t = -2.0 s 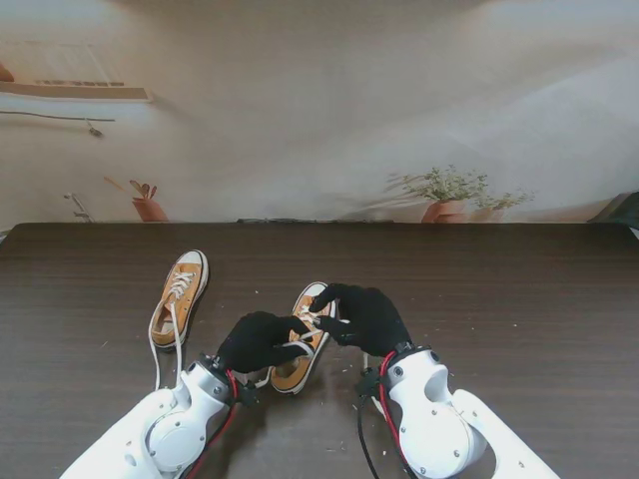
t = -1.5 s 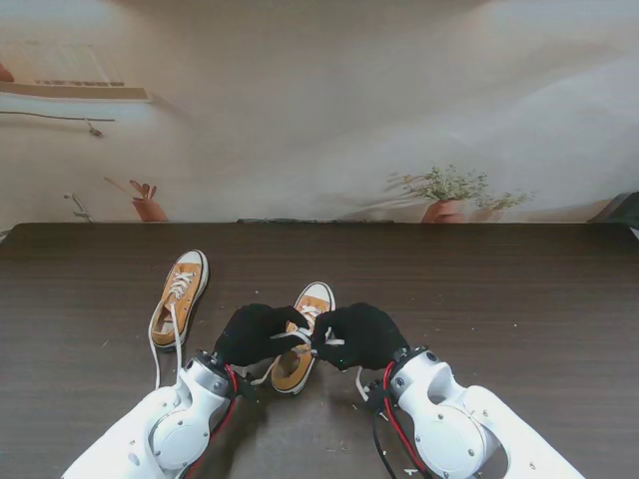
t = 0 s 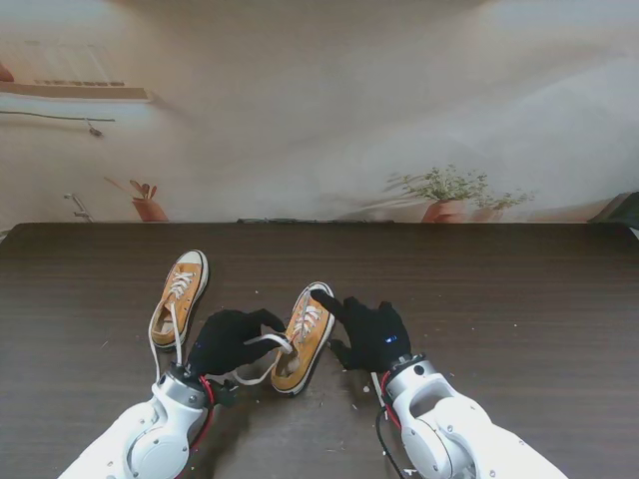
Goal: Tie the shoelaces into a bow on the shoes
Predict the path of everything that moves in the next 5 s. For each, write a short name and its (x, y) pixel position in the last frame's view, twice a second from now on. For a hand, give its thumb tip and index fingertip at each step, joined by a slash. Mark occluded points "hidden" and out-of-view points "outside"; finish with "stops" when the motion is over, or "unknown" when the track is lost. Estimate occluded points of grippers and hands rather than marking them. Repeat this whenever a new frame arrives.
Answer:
white shoelace: (299, 337) (297, 337) (300, 331) (297, 332) (293, 335) (286, 334) (284, 333) (282, 332) (287, 327) (296, 318) (306, 309)
left black-gloved robot hand: (281, 340)/(285, 329) (274, 340)/(275, 331) (274, 340)/(275, 331) (273, 341)/(274, 332) (263, 339)/(264, 329) (248, 328)/(248, 319) (248, 319)/(247, 309) (253, 308)/(253, 299) (271, 295)/(271, 285) (297, 279)/(297, 268) (323, 262)/(323, 250)
right black-gloved robot hand: (332, 343)/(312, 292) (326, 345)/(310, 294) (326, 339)/(324, 280) (312, 344)/(313, 279) (317, 329)/(318, 292) (319, 319)/(309, 300) (317, 318)/(309, 302) (316, 320)/(307, 304) (309, 324)/(303, 305) (303, 326)/(302, 305) (298, 327)/(300, 305)

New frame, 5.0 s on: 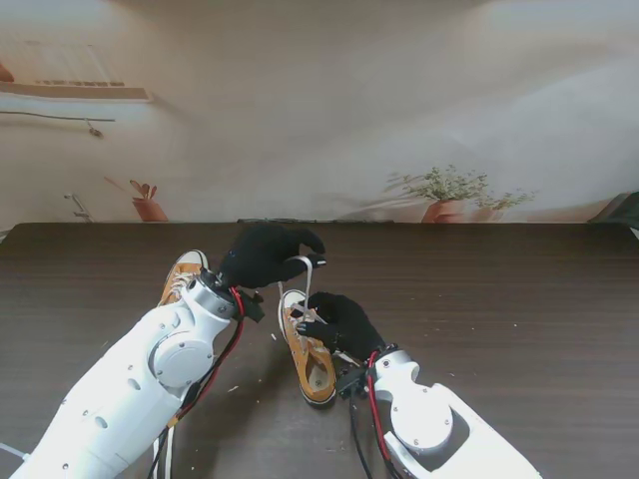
white shoelace: (306, 309) (313, 309) (321, 309) (316, 313) (310, 311) (302, 313) (304, 323) (305, 323) (307, 324) (305, 325) (301, 325)
left black-gloved robot hand: (323, 262)/(323, 250) (336, 264)/(344, 250) (349, 265)/(365, 249) (318, 286)/(342, 253) (299, 279)/(310, 234) (275, 254)/(280, 218) (269, 266)/(276, 239) (273, 326)/(284, 301) (277, 341)/(287, 315) (289, 339)/(297, 314) (289, 336)/(291, 313)
right black-gloved robot hand: (298, 327)/(300, 305) (298, 328)/(302, 310) (299, 329)/(306, 314) (299, 329)/(306, 314) (299, 329)/(306, 314) (300, 329)/(307, 313) (302, 326)/(310, 311) (302, 321)/(312, 307) (296, 323)/(307, 308) (292, 327)/(303, 309) (289, 327)/(299, 310)

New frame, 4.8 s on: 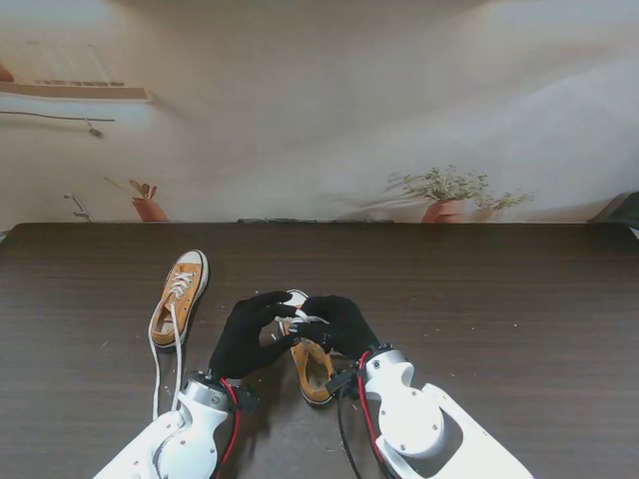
white shoelace: (305, 325) (294, 324) (289, 324) (292, 326) (295, 328) (296, 331) stops
left black-gloved robot hand: (297, 337)/(299, 311) (273, 333)/(275, 317) (267, 338)/(269, 327) (283, 357)/(284, 344) (291, 370)/(291, 355) (273, 367)/(270, 347) (281, 367)/(277, 339) (294, 368)/(291, 331) (306, 367)/(300, 325) (311, 355)/(299, 323) (312, 347)/(299, 325)
right black-gloved robot hand: (291, 327)/(301, 309) (285, 326)/(295, 311) (283, 323)/(294, 310) (285, 318)/(297, 306) (288, 313)/(300, 303) (289, 312)/(301, 302) (290, 313)/(301, 303) (290, 316)/(301, 306) (290, 318)/(300, 308) (288, 323)/(298, 312) (288, 325)/(298, 313)

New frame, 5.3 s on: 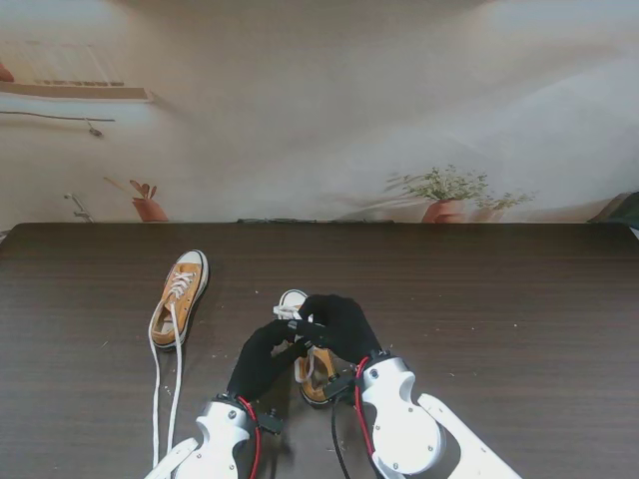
left black-gloved robot hand: (310, 343)/(300, 328) (306, 344)/(298, 331) (302, 348)/(294, 333) (296, 350)/(290, 332) (288, 342)/(286, 329) (285, 340)/(281, 327) (287, 345)/(282, 330) (293, 350)/(287, 334) (293, 353)/(286, 338) (279, 348)/(275, 329) (272, 344)/(274, 320)
right black-gloved robot hand: (290, 324)/(300, 313) (288, 328)/(297, 317) (286, 333)/(296, 320) (285, 337)/(295, 323) (285, 335)/(295, 323) (278, 333)/(290, 322) (281, 339)/(289, 327) (280, 341)/(288, 329) (278, 345)/(285, 333) (270, 350)/(278, 337) (267, 352)/(276, 339)

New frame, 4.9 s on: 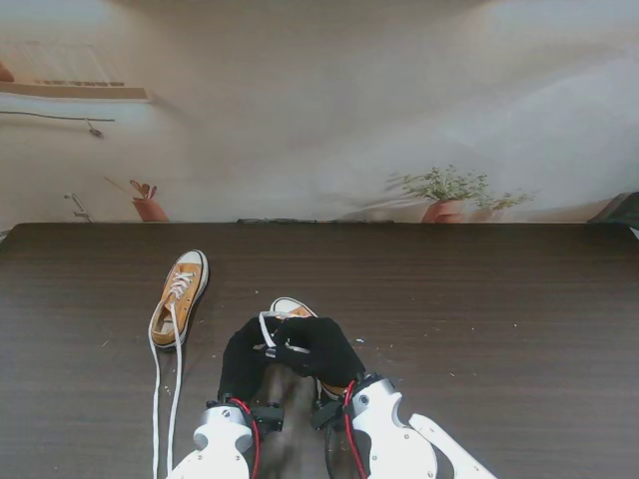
left black-gloved robot hand: (272, 344)/(274, 320) (275, 344)/(280, 317) (279, 343)/(286, 314) (283, 342)/(292, 311) (286, 341)/(296, 312) (274, 337)/(285, 314) (270, 329)/(277, 318) (262, 332)/(266, 325) (252, 332)/(256, 325) (233, 326)/(237, 319) (206, 318)/(209, 312)
right black-gloved robot hand: (267, 352)/(276, 339) (268, 353)/(277, 339) (270, 353)/(278, 339) (272, 353)/(280, 339) (273, 352)/(281, 338) (272, 352)/(280, 339) (279, 345)/(287, 333) (299, 334)/(306, 322) (318, 329)/(321, 316) (343, 325)/(348, 312) (363, 328)/(368, 317)

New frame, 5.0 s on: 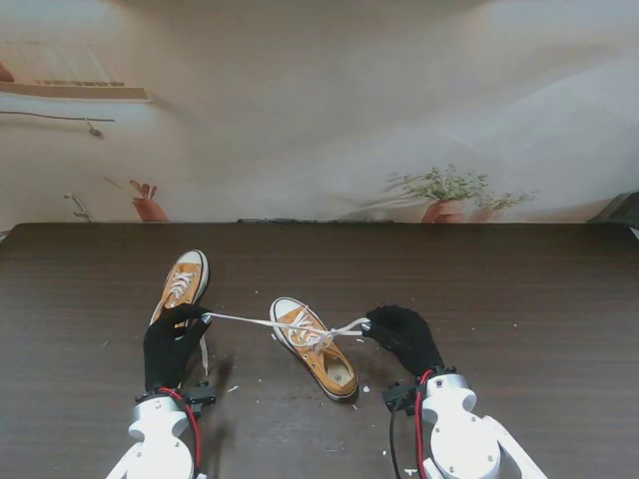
white shoelace: (299, 330) (299, 334) (298, 339) (298, 344) stops
left black-gloved robot hand: (208, 318)/(211, 312) (185, 318)/(187, 312) (177, 315)/(172, 301) (194, 317)/(185, 290) (231, 329)/(225, 297) (248, 339)/(244, 307) (246, 342)/(243, 311) (246, 343)/(244, 315) (250, 344)/(248, 317) stops
right black-gloved robot hand: (362, 327)/(367, 316) (378, 341)/(385, 331) (391, 341)/(398, 326) (392, 345)/(396, 323) (379, 358)/(375, 335) (366, 369)/(355, 338) (349, 370)/(338, 345) (343, 365)/(338, 351) (337, 357)/(338, 346) (333, 347)/(337, 339) (335, 341)/(341, 333)

